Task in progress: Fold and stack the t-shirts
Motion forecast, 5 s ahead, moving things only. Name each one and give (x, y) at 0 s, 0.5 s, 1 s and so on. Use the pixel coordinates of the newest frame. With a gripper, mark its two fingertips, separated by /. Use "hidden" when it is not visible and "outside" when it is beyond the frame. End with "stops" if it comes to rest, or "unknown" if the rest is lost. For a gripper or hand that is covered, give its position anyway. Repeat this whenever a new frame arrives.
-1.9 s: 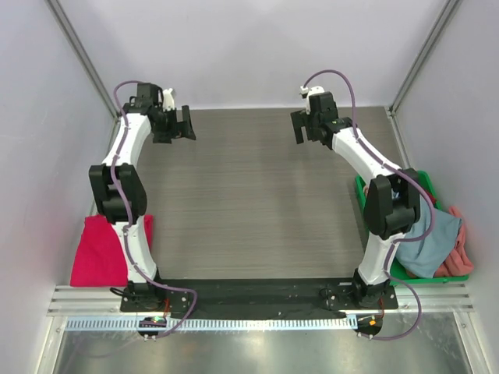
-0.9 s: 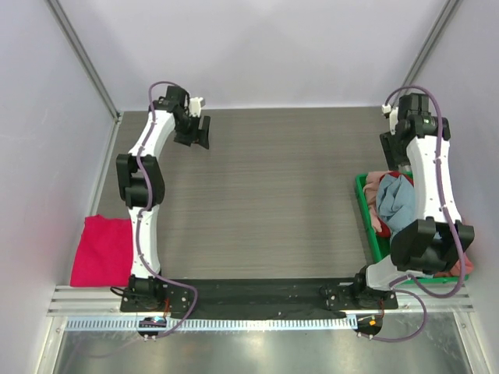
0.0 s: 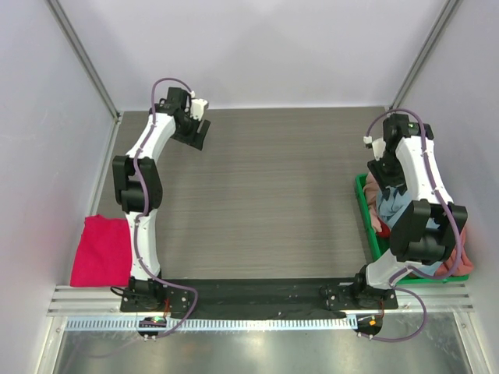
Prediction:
blue-grey t-shirt: (417, 227) (417, 227) (416, 222) (417, 184) (387, 151) (272, 104) (243, 139) (269, 152) (263, 153) stops
robot's left gripper: (186, 142)/(202, 148) (186, 141)/(202, 148) (186, 142)/(202, 148) (168, 118)/(193, 125) (165, 129)/(192, 139) (152, 134)/(180, 141) (149, 146)/(176, 154) (167, 160)/(188, 170) (179, 157)/(200, 167) stops
robot's right gripper: (387, 199)/(400, 195) (394, 211)/(401, 209) (407, 211)/(407, 211) (455, 131)/(455, 131) (421, 78)/(421, 78) (291, 48)/(291, 48) (271, 85)/(271, 85) (251, 103)/(261, 93) (285, 174)/(290, 161) (274, 192)/(274, 180) (271, 184)/(271, 179)

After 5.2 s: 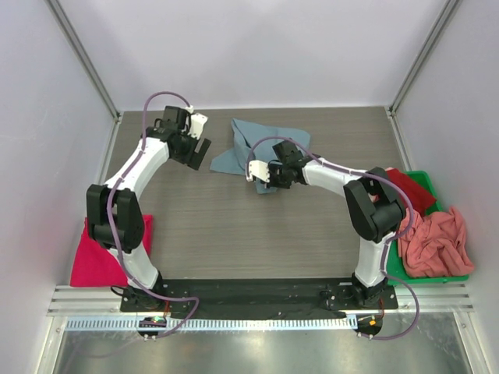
blue-grey t-shirt: (263, 153) (261, 154) (267, 162) (264, 159) (260, 152) (268, 162) (276, 173) (276, 173) (276, 172) (264, 145) (271, 173)
robot's left gripper: (178, 156)/(199, 166) (210, 158)/(225, 167) (236, 161)/(249, 170) (243, 170)/(243, 170) (220, 114)/(220, 115) (233, 157)/(244, 173) (224, 155)/(234, 166) (223, 149)/(229, 155) (214, 141)/(214, 141) (168, 127)/(168, 127) (172, 172)/(172, 172)
robot's right gripper: (273, 183)/(273, 183) (280, 117)/(280, 117) (292, 117)/(292, 117) (295, 124)/(295, 124) (294, 82)/(294, 82) (309, 114)/(309, 114) (309, 120)/(309, 120) (309, 122)/(309, 122) (308, 115)/(308, 115) (321, 84)/(321, 84) (325, 93)/(325, 93)

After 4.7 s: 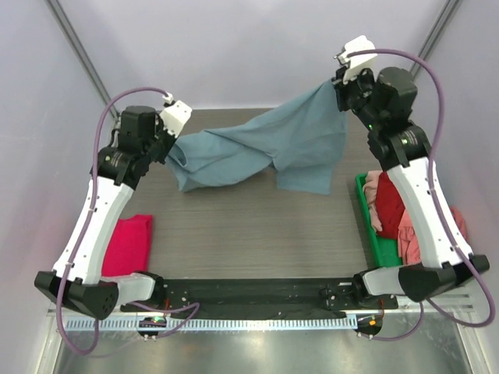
blue-grey t-shirt: (269, 144) (271, 183) (269, 184) (267, 185) (267, 185) (267, 185) (267, 185) (267, 185) (263, 186) (259, 186) (259, 186)
robot's left gripper: (163, 143)/(163, 143) (175, 188)/(175, 189) (165, 180)/(174, 188) (175, 187)/(181, 194) (175, 214)/(180, 220) (175, 217)/(181, 223) (175, 220)/(178, 224) (175, 220)/(175, 220) (164, 192)/(164, 193) (164, 175)/(164, 176) (167, 177)/(167, 177)
robot's right gripper: (334, 78)/(334, 78) (311, 119)/(311, 119) (309, 123)/(309, 123) (308, 124)/(308, 124) (306, 128)/(306, 128) (306, 128)/(306, 128) (306, 128)/(306, 128) (306, 128)/(306, 128) (304, 137)/(307, 135) (333, 184)/(336, 174) (325, 213)/(323, 206)

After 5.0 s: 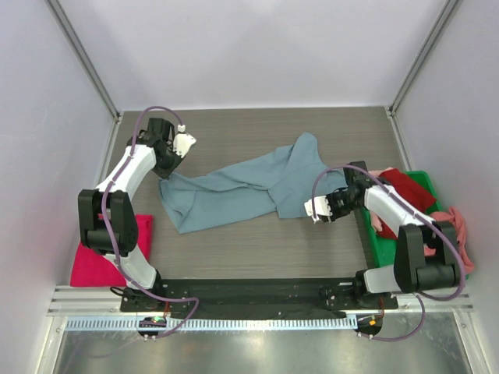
blue-grey t-shirt: (259, 186) (259, 186) (259, 186) (259, 186) (256, 173) (266, 135) (273, 111) (269, 111) (265, 122) (264, 92) (283, 94)
robot's left gripper: (167, 177)/(167, 177) (167, 180)/(167, 180) (167, 180)/(167, 180) (167, 181)/(167, 181) (164, 154)/(164, 154) (152, 97)/(152, 97) (134, 69)/(134, 69) (105, 29)/(105, 29) (143, 71)/(145, 72) (115, 30)/(115, 30) (97, 45)/(97, 45)
robot's right gripper: (325, 213)/(323, 206) (328, 212)/(324, 205) (330, 216)/(326, 208) (329, 212)/(329, 212) (330, 117)/(330, 117) (352, 32)/(352, 32) outside outside outside outside outside

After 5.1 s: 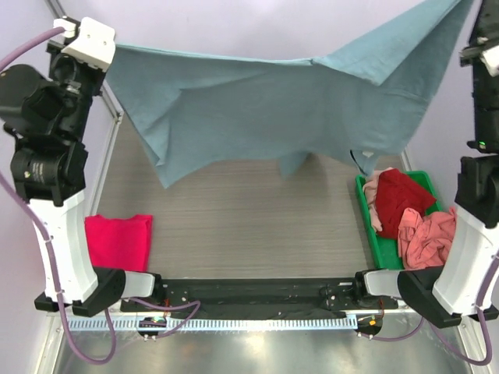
blue-grey t-shirt: (288, 97) (278, 155) (256, 196) (261, 168) (261, 168) (262, 169) (262, 171) (263, 173) stops
robot's left gripper: (86, 39)/(87, 39) (122, 61)/(122, 61) (174, 135)/(174, 135) (177, 124)/(177, 124) (176, 117)/(176, 117) (173, 115)/(173, 115) (173, 123)/(173, 123) (170, 138)/(170, 138) (170, 144)/(170, 144) (165, 152)/(169, 157) (171, 131)/(173, 132)
robot's right gripper: outside outside (322, 75)/(322, 75) (315, 80)/(315, 80) (320, 86)/(320, 86) (340, 76)/(340, 76) (336, 105)/(336, 105) (337, 107)/(337, 107) (328, 127)/(328, 127) (328, 136)/(332, 133) (317, 120)/(321, 118)

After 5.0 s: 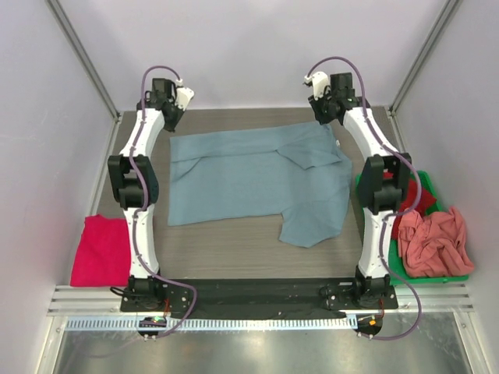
robot's left gripper: (170, 127)/(172, 128) (178, 145)/(180, 146) (180, 149)/(182, 150) (181, 149)/(182, 150) (181, 149)/(182, 150) (180, 149)/(182, 150) (180, 149)/(181, 150) (178, 148)/(179, 149) (177, 148)/(178, 148) (167, 140)/(181, 144) (168, 134)/(180, 136)
robot's right gripper: (317, 118)/(321, 116) (322, 123)/(325, 122) (322, 120)/(325, 118) (323, 119)/(326, 117) (324, 119)/(324, 119) (324, 117)/(327, 116) (324, 117)/(324, 117) (331, 118)/(331, 118) (334, 120)/(339, 119) (332, 120)/(338, 118) (328, 120)/(334, 119)

